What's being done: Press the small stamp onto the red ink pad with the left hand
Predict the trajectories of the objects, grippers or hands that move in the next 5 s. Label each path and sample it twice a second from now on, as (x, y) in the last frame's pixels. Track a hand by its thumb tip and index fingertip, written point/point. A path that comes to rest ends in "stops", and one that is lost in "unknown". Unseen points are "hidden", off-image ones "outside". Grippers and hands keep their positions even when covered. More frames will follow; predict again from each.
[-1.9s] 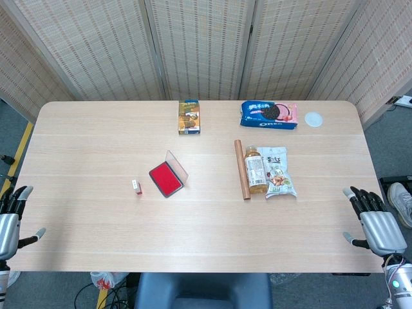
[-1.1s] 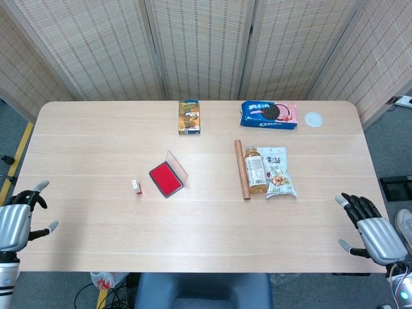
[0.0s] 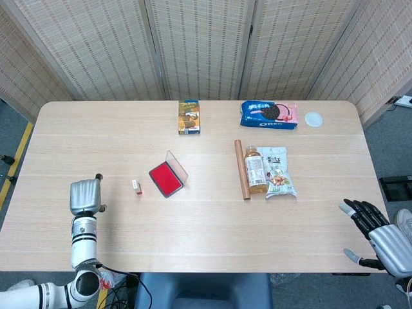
small white and red stamp: (137, 187) (137, 187) (137, 187) (137, 187) (137, 187) (137, 187) (138, 187) (138, 187) (140, 184) (146, 179) (152, 178)
left robot hand: (105, 206)/(102, 177) (109, 203)/(105, 176) (126, 202)/(125, 176) (131, 198)/(131, 173) (134, 196)/(133, 178) (135, 194)/(135, 181) (136, 193)/(136, 181) (137, 192)/(136, 182) (138, 189)/(137, 178) (144, 185)/(145, 172) (155, 184)/(156, 171)
right robot hand: (344, 250)/(339, 204) (346, 249)/(342, 203) (348, 249)/(344, 203) (350, 248)/(347, 202) (353, 248)/(351, 201) (355, 245)/(355, 200) (357, 244)/(357, 199) (357, 243)/(358, 198) (355, 241)/(355, 197) (353, 239)/(352, 195) (355, 238)/(355, 193)

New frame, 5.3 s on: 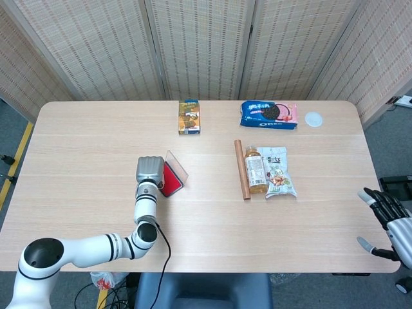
small white and red stamp: hidden hidden hidden (160, 186) (146, 189) (140, 192) (141, 193) stops
left robot hand: (162, 183)/(162, 171) (164, 186)/(165, 173) (164, 189)/(166, 176) (158, 192)/(160, 179) (143, 195)/(144, 180) (136, 197)/(138, 183) (137, 199)/(139, 185) (139, 202)/(142, 182) (138, 203)/(140, 174) (109, 205)/(109, 160) (56, 220)/(51, 178)
right robot hand: (357, 238)/(359, 192) (360, 237)/(362, 192) (359, 238)/(362, 192) (355, 238)/(355, 194) (346, 239)/(343, 196) (340, 240)/(334, 197) (340, 241)/(335, 198) (342, 241)/(338, 198) (344, 241)/(341, 197) (346, 237)/(344, 194) (348, 231)/(348, 189)

